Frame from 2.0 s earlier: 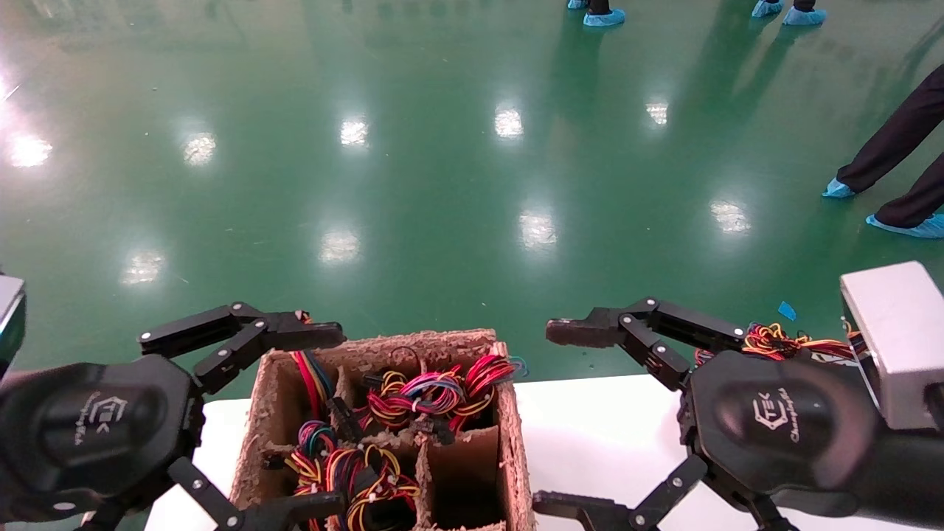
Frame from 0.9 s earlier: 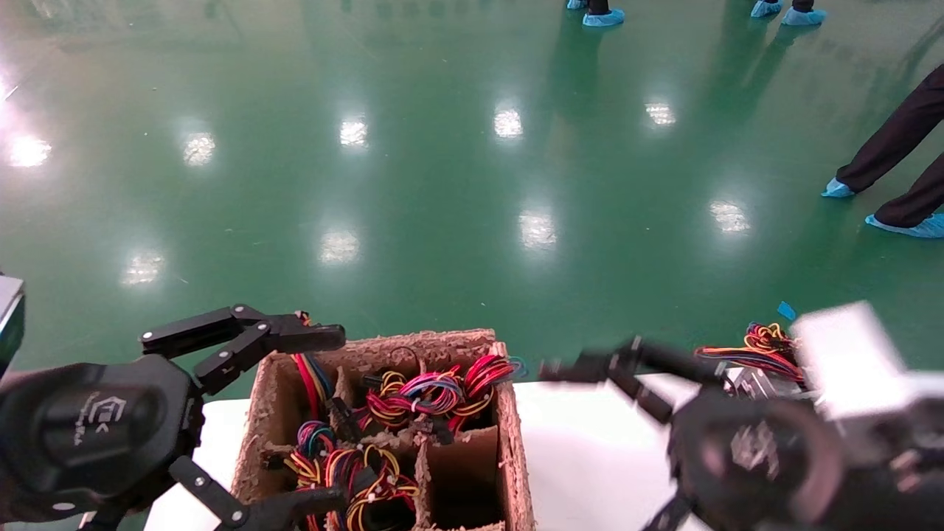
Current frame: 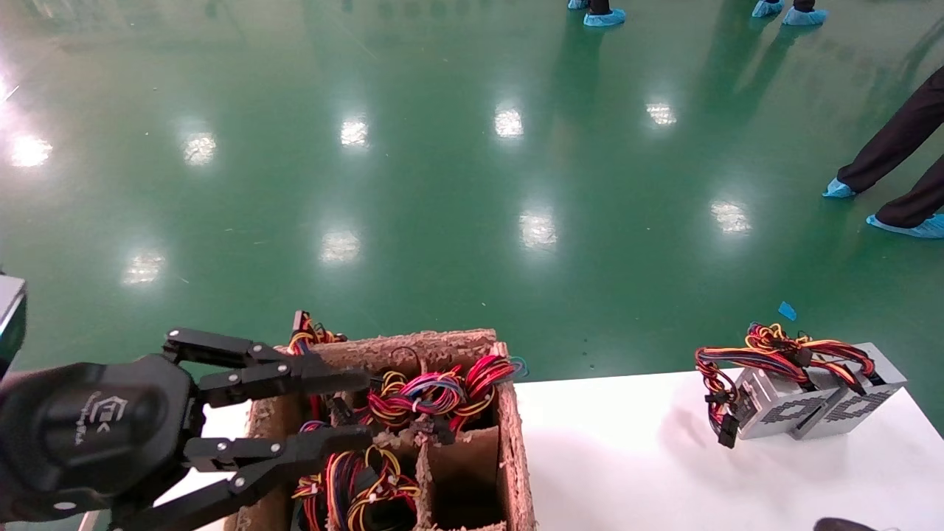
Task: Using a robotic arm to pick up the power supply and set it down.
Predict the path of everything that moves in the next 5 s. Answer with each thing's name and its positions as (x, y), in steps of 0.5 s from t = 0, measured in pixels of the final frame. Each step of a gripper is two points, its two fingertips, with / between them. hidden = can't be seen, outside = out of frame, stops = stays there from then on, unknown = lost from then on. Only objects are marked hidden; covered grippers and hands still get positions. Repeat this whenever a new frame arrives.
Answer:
grey power supply with coloured cables: hidden hidden hidden hidden hidden (676, 509) (704, 441) (752, 327) hidden hidden hidden
left gripper: (367, 379)/(372, 435) (369, 400)/(370, 410) stops
right gripper: outside outside outside outside outside (627, 481)/(637, 504) (705, 356)/(715, 381) (835, 148)/(844, 174) outside outside outside

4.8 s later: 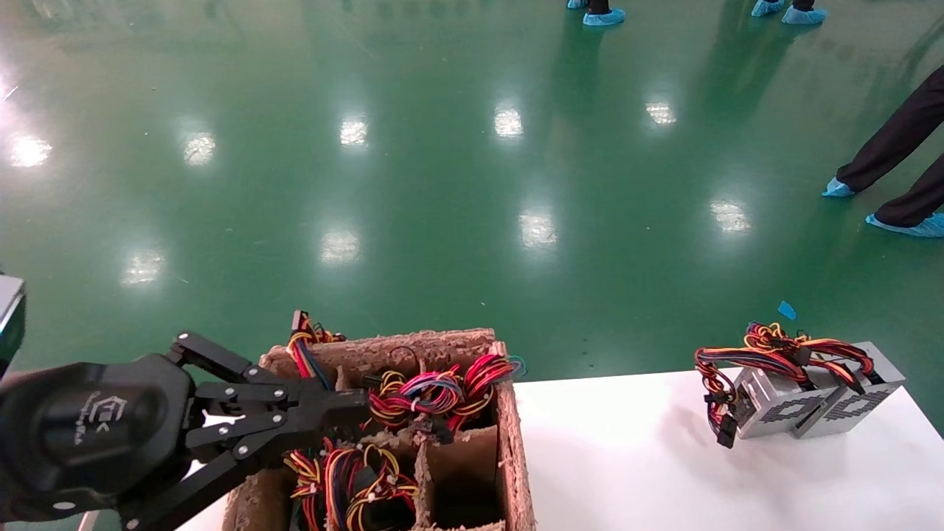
grey power supply with coloured cables: hidden hidden hidden (927, 373) (914, 372) (902, 371) stops

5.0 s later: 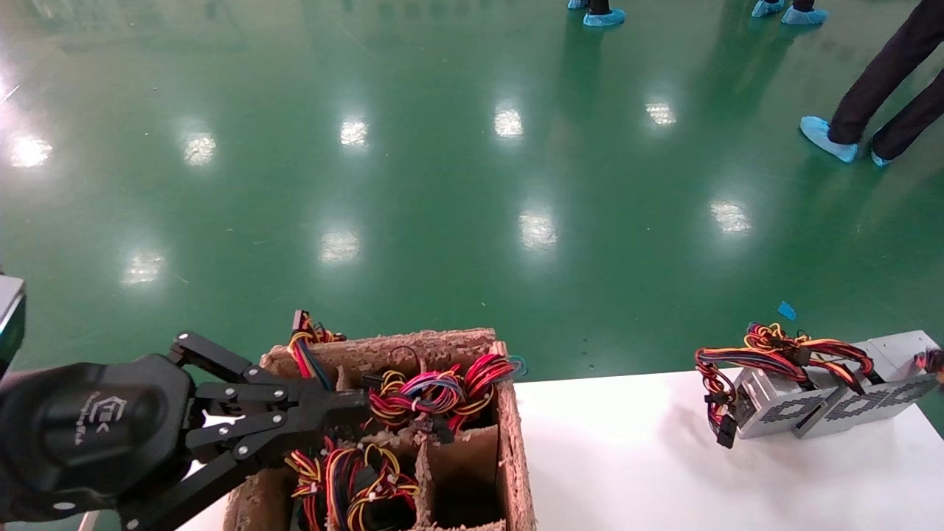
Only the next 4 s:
left gripper: (369, 400)/(370, 410) (369, 400)/(370, 410) (369, 400)/(370, 410) (369, 396)/(371, 414) (366, 376)/(370, 436) (355, 350)/(358, 473) (346, 338)/(348, 494) (342, 333)/(344, 501) (342, 333)/(344, 501)
right gripper: outside outside (943, 223)/(888, 239) (799, 217)/(764, 239) (679, 230)/(655, 287) (588, 289)/(571, 419) (550, 327)/(536, 495) (545, 333)/(531, 507) (547, 330)/(533, 503)

